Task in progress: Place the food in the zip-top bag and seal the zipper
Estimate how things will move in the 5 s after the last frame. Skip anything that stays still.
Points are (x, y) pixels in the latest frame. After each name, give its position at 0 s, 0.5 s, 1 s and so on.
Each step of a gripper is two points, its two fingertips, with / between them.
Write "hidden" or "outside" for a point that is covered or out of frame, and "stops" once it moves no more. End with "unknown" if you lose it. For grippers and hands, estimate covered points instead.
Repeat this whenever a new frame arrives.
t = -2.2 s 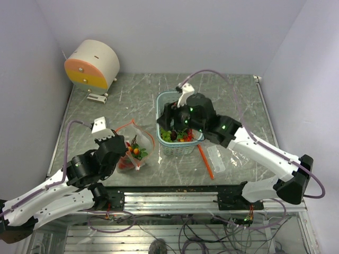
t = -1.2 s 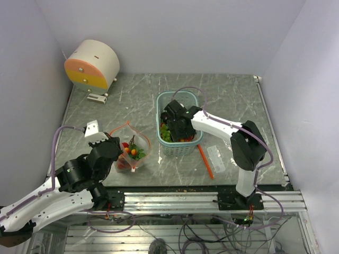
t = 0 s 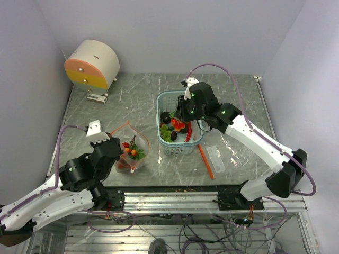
clear zip-top bag with orange zipper: (130, 149) (134, 148) (137, 148) (136, 148) (136, 148) (137, 148) (135, 150) (132, 151) (133, 151) (137, 150) (140, 150)
red and orange cherry tomato bunch: (178, 122) (161, 130) (145, 139) (142, 145) (140, 149) (140, 151) (139, 153) (136, 154) (137, 154) (139, 154) (142, 156)
green grape bunch: (166, 133) (166, 133) (166, 133) hidden hidden (166, 133) (166, 134) (167, 134) (172, 129) (170, 117) (150, 138)
robot's left gripper: (118, 138)/(118, 138) (122, 137)/(122, 137) (127, 134)/(127, 134) (125, 134)/(125, 134) (125, 134)/(125, 134) (124, 135)/(124, 135) (124, 136)/(124, 136) (118, 138)/(118, 138) (120, 137)/(120, 137) (125, 137)/(125, 137) (129, 136)/(129, 136)
robot's right gripper: (176, 114)/(180, 113) (164, 113)/(167, 111) (142, 136)/(143, 133) (139, 141)/(141, 139) (134, 143)/(148, 132) (167, 116)/(183, 113) (164, 132)/(177, 128) (165, 140)/(169, 139) (174, 125)/(175, 125) (173, 115)/(174, 115) (151, 138)/(151, 137)

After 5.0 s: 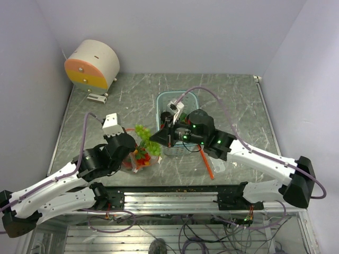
clear zip-top bag with orange zipper: (140, 150) (138, 150) (136, 149) (134, 151) (134, 150) (138, 150) (138, 147) (138, 141) (146, 136) (143, 137) (143, 137)
red and orange cherry tomato bunch: (142, 156) (141, 157) (140, 155) (136, 159) (135, 158) (138, 157) (138, 153) (138, 148) (143, 142) stops
green grape bunch: (148, 140) (139, 151) (138, 146) (136, 150) (137, 148) (140, 148) (143, 146) (150, 142) (151, 136) (144, 135) (145, 136)
red-yellow fruit cluster with leaves: (132, 157) (130, 157) (129, 157) (128, 157) (128, 156) (129, 156) (129, 152) (126, 145) (133, 144) stops
robot's left gripper: (129, 136)/(129, 136) (127, 135)/(127, 135) (126, 136)/(126, 136) (125, 135)/(125, 135) (127, 134)/(127, 134) (129, 134)/(129, 134) (122, 133)/(128, 132) (103, 133)/(112, 135) (130, 130)/(141, 139) (122, 125)/(131, 133) (134, 126)/(141, 135)
robot's right gripper: (150, 138)/(150, 138) (141, 148)/(141, 147) (133, 144)/(146, 135) (138, 158)/(144, 145) (130, 166)/(136, 156) (126, 161)/(131, 156) (131, 156)/(132, 155) (128, 127)/(129, 127) (131, 122)/(132, 121) (137, 116)/(138, 116) (137, 118)/(137, 118)

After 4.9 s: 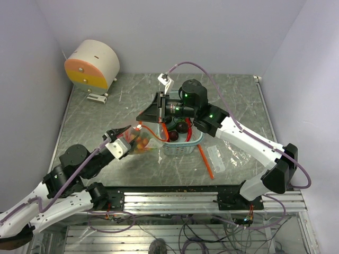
clear zip-top bag with orange zipper: (143, 137) (145, 138) (144, 140) (142, 147) (139, 150) (136, 151) (133, 152) (134, 153) (141, 155) (148, 156) (155, 156)
red and orange cherry tomato bunch: (141, 143) (143, 146) (140, 147) (137, 156) (135, 155) (133, 156) (131, 158) (131, 159) (137, 163) (143, 162) (148, 163)
green grape bunch: (145, 135) (147, 141) (148, 148) (148, 162) (146, 161) (145, 161) (144, 162) (143, 164) (149, 167) (155, 168) (161, 167)
red-yellow fruit cluster with leaves: (131, 144) (133, 147) (131, 148) (126, 156) (123, 155) (120, 156) (117, 159) (117, 160) (122, 162) (130, 161) (135, 162)
robot's left gripper: (132, 126)/(139, 135) (138, 127)/(141, 131) (132, 127)/(132, 127) (129, 131)/(129, 131) (125, 132)/(125, 132) (123, 133)/(123, 133) (123, 133)/(123, 133) (121, 134)/(121, 134) (117, 133)/(117, 133) (129, 141)/(131, 145) (134, 140)/(139, 149)
robot's right gripper: (137, 118)/(137, 118) (136, 119)/(136, 119) (138, 120)/(139, 120) (147, 123)/(151, 117) (135, 139)/(135, 129) (127, 138)/(125, 128) (122, 136)/(121, 128) (121, 134)/(120, 133) (129, 137)/(129, 136) (134, 140)/(134, 138) (139, 141)/(139, 139)

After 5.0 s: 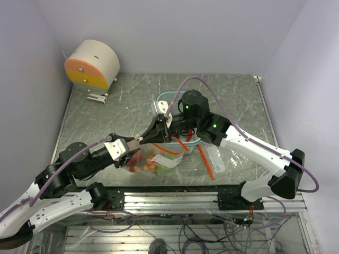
clear zip-top bag with orange zipper: (156, 156) (155, 157) (144, 161) (136, 159) (126, 154) (120, 149) (114, 145) (104, 144) (99, 144) stops
red and orange cherry tomato bunch: (149, 163) (150, 162) (144, 167) (137, 164) (126, 158) (121, 153) (117, 148) (109, 145) (106, 144) stops
green grape bunch: (162, 167) (164, 166) (157, 168) (148, 165) (138, 159) (132, 153) (127, 146) (113, 137) (107, 133) stops
red-yellow fruit cluster with leaves: (136, 162) (136, 162) (126, 171) (118, 167) (110, 162) (105, 159) (102, 158) (107, 157) stops
dark red round fruit: (173, 135) (173, 135) (173, 135) (173, 135) (173, 135) (173, 135) (173, 135) (174, 135) (175, 138) (174, 142) (173, 142)
robot's left gripper: (135, 139)/(140, 148) (145, 143)/(145, 143) (141, 144)/(141, 144) (135, 144)/(135, 144) (115, 136)/(115, 136) (105, 131)/(105, 131) (104, 124)/(104, 124) (93, 117)/(93, 117) (85, 112)/(107, 107) (99, 117)/(119, 116) (100, 119)/(121, 118)
robot's right gripper: (139, 142)/(139, 140) (141, 144)/(140, 143) (142, 142)/(141, 140) (142, 141)/(141, 139) (147, 139)/(147, 138) (155, 133)/(155, 132) (154, 124)/(164, 107) (191, 111)/(211, 112) (201, 141)/(220, 145) (195, 137)/(212, 140) (205, 118)/(224, 125)

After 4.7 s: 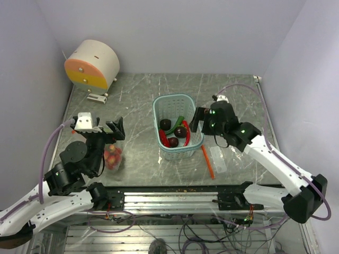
clear zip-top bag with orange zipper: (227, 157) (227, 157) (227, 157) (227, 156) (230, 156) (223, 137) (193, 98) (160, 109) (158, 112) (158, 115) (155, 116)
robot's left gripper: (100, 117)/(121, 117) (100, 119)/(121, 119) (99, 121)/(120, 121) (101, 121)/(121, 122) (101, 122)/(122, 123) (107, 121)/(123, 123) (130, 112)/(144, 117) (142, 114)/(153, 118) (142, 110)/(152, 113) (146, 109)/(153, 110) (149, 110)/(149, 110)
robot's right gripper: (190, 125)/(208, 127) (216, 128)/(235, 136) (203, 153)/(221, 157) (203, 156)/(218, 159) (213, 157)/(214, 157) (218, 135)/(219, 135) (175, 108)/(175, 107) (157, 115)/(157, 115) (153, 120)/(154, 119) (150, 125)/(151, 125) (154, 123)/(154, 122)

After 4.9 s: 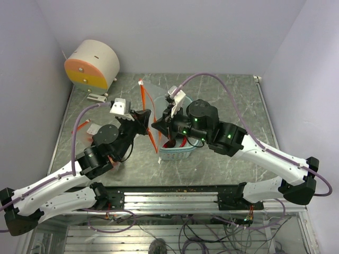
clear zip-top bag with orange zipper: (158, 116) (142, 112) (126, 118) (130, 126) (133, 130) (126, 129) (123, 129) stops
dark purple round fruit: hidden (178, 133) (178, 133) hidden (178, 133) (178, 134) (177, 135) (177, 140) stops
dark red round fruit: (171, 142) (171, 142) (171, 142) (171, 142) (171, 142) (171, 143) (171, 143) (170, 147) (169, 148) (171, 148) (174, 150)
robot's left gripper: (149, 110)/(149, 110) (123, 106)/(123, 106) (86, 108)/(86, 108) (126, 127)/(126, 127) (123, 123)/(123, 123) (114, 123)/(114, 123) (112, 123)/(112, 123) stops
robot's right gripper: (152, 124)/(152, 124) (170, 106)/(171, 106) (142, 106)/(142, 105) (142, 124)/(151, 120) (149, 118)/(165, 111) (163, 123)/(180, 120) (163, 131)/(177, 127) (169, 133)/(171, 132) (169, 113)/(174, 112) (167, 137)/(183, 132) (173, 146)/(181, 144)

